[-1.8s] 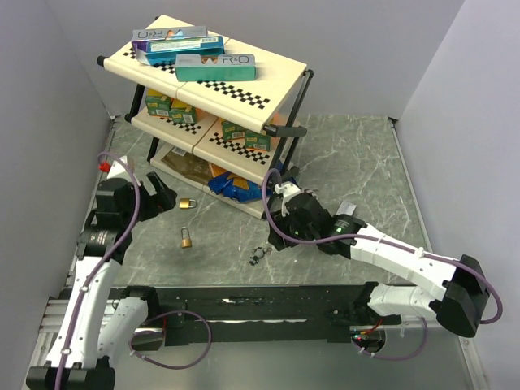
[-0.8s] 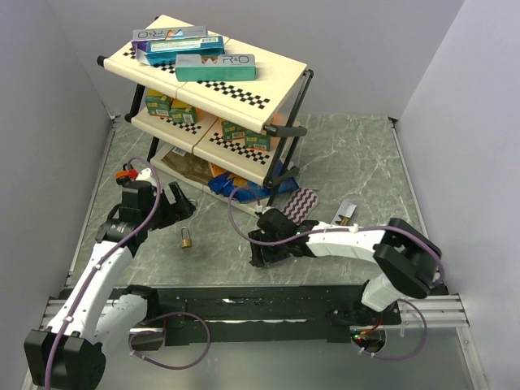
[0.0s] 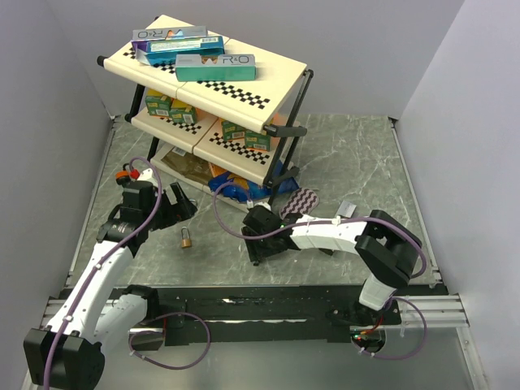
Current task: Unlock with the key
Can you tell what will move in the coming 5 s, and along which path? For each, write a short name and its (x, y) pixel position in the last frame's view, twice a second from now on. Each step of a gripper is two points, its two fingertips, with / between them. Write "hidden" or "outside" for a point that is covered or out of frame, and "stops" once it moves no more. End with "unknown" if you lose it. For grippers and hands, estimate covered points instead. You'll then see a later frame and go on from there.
key with small figure keychain: (256, 258) hidden hidden (252, 232) (245, 204) (240, 197) (241, 191) (245, 190) (244, 191) stops
robot's left gripper: (170, 217)/(195, 208) (170, 217)/(195, 208) (168, 216)/(193, 207) (178, 197)/(201, 195) (213, 184)/(222, 190) (224, 185)/(227, 197) (237, 194)/(237, 203) (237, 194)/(238, 204) (239, 193)/(239, 204) (243, 195)/(243, 204) (244, 196)/(244, 204)
robot's right gripper: (251, 258)/(267, 253) (252, 259)/(263, 255) (256, 257)/(260, 255) (253, 235)/(255, 233) (247, 207)/(249, 205) (244, 203)/(246, 201) (245, 191)/(247, 190) (248, 192)/(249, 191) (248, 194)/(249, 193) (246, 194)/(247, 193) (244, 195)/(244, 194)

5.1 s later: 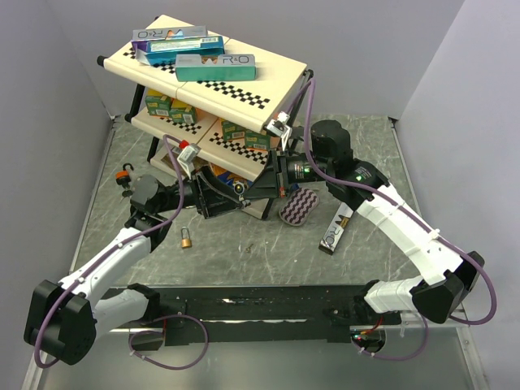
key with small figure keychain: (240, 193) (239, 194) (238, 195) hidden hidden hidden hidden hidden (239, 223) (238, 213) (238, 204)
robot's left gripper: (244, 196)/(243, 204) (244, 196)/(243, 205) (243, 199)/(242, 201) (241, 203)/(241, 203) (240, 212)/(240, 212) (237, 221)/(237, 221) (237, 222)/(237, 222) (237, 222)/(237, 222) (235, 214)/(237, 223) (229, 195)/(233, 204) (231, 194)/(233, 200)
robot's right gripper: (244, 195)/(244, 194) (242, 195)/(243, 195) (241, 196)/(242, 196) (247, 200)/(248, 200) (253, 206)/(262, 199) (233, 213)/(241, 205) (231, 211)/(235, 206) (230, 212)/(231, 211) (234, 211)/(234, 211) (239, 204)/(239, 204) (239, 189)/(239, 189)

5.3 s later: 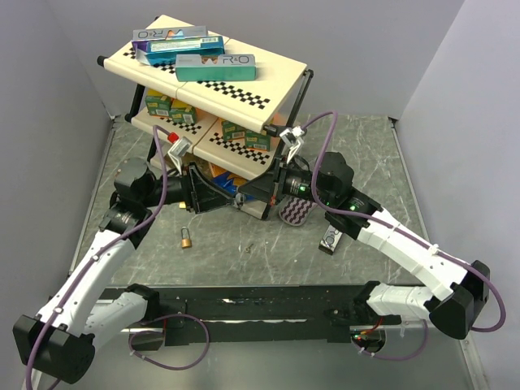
key with small figure keychain: (239, 200) (239, 202) (236, 211) (234, 218) (234, 220) (231, 219) (230, 214) hidden hidden hidden hidden
robot's left gripper: (232, 196)/(233, 200) (234, 196)/(234, 196) (231, 204)/(231, 204) (229, 215)/(229, 215) (229, 216)/(229, 216) (228, 216)/(228, 216) (226, 197)/(234, 199) (226, 201)/(234, 187) (226, 199)/(230, 191) (227, 194)/(227, 194) (220, 186)/(220, 186)
robot's right gripper: (239, 188)/(239, 188) (237, 189)/(237, 189) (236, 194)/(246, 185) (234, 214)/(242, 203) (233, 215)/(237, 208) (230, 213)/(230, 213) (230, 209)/(230, 209) (227, 195)/(227, 195) (222, 195)/(222, 195) (220, 198)/(220, 198) (221, 219)/(233, 197)

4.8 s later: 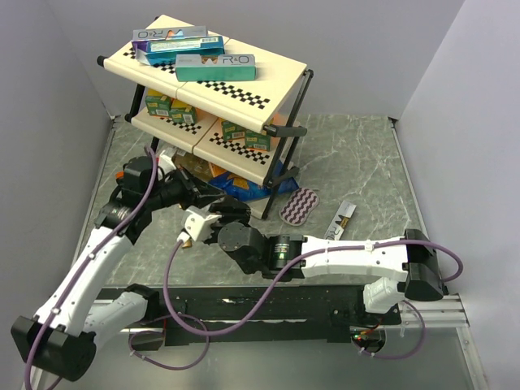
key with small figure keychain: hidden hidden (220, 216) (220, 219) (223, 217) (229, 211) (234, 210) (235, 212) (236, 211) (234, 215) (221, 233)
brass padlock with long shackle: (186, 239) (186, 239) (186, 239) (186, 239) (186, 239) (186, 239) (186, 239) (186, 239) (186, 239) (186, 238) (193, 204)
robot's left gripper: (224, 192)/(224, 192) (213, 180)/(213, 180) (221, 189)/(221, 189) (223, 192)/(223, 192) (224, 191)/(224, 191) (217, 181)/(225, 188) (175, 203)/(195, 190) (177, 236)/(192, 229) (180, 244)/(193, 238) (181, 243)/(190, 240) (188, 205)/(195, 201)
robot's right gripper: (219, 208)/(226, 196) (231, 215)/(250, 193) (229, 203)/(236, 193) (218, 209)/(221, 204) (214, 208)/(214, 207) (217, 203)/(217, 203) (234, 199)/(234, 199) (234, 202)/(234, 202) (234, 203)/(234, 203) (234, 205)/(234, 205) (218, 223)/(218, 223)

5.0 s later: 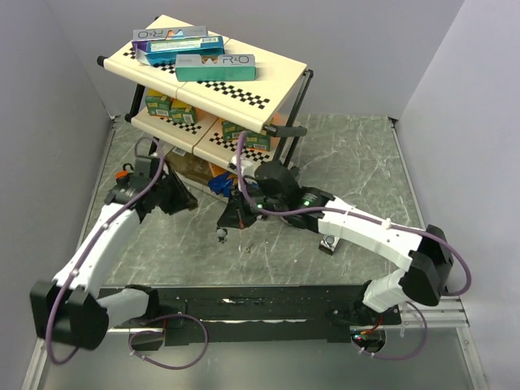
key with small figure keychain: (221, 233) (214, 230) (214, 231) (218, 225) (219, 220) stops
brass padlock with long shackle: (193, 204) (200, 195) (204, 194) stops
robot's left gripper: (188, 205)/(195, 200) (199, 198)/(204, 192) (202, 199)/(207, 192) stops
robot's right gripper: (218, 223)/(218, 223) (207, 221)/(207, 221) (211, 224)/(211, 224) (213, 218)/(213, 218) (214, 214)/(214, 214) stops

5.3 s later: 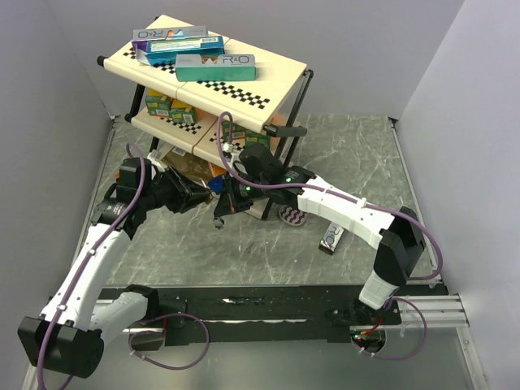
key with small figure keychain: (219, 221) (220, 221) (219, 221) (218, 221) (217, 220) (216, 216) (216, 206) (215, 200) (216, 200) (218, 197) (220, 196)
brass padlock with long shackle: (207, 193) (208, 193) (208, 193) (208, 192) (207, 192) (206, 188) (204, 178) (203, 174) (206, 171) (210, 170) (210, 175)
robot's left gripper: (205, 197)/(209, 191) (205, 198)/(210, 191) (206, 197)/(210, 191) (206, 197)/(210, 191) (205, 197)/(210, 191) (205, 194)/(209, 188) (205, 183)/(208, 177) (204, 182)/(207, 177) (208, 176)/(211, 172) (212, 175)/(214, 172) (208, 183)/(211, 179)
robot's right gripper: (215, 214)/(215, 214) (215, 213)/(215, 213) (215, 212)/(215, 212) (214, 213)/(214, 213) (214, 213)/(214, 213) (213, 209)/(213, 209) (213, 196)/(213, 196) (210, 191)/(210, 191) (212, 186)/(212, 186) (215, 187)/(215, 187) (219, 192)/(228, 188)

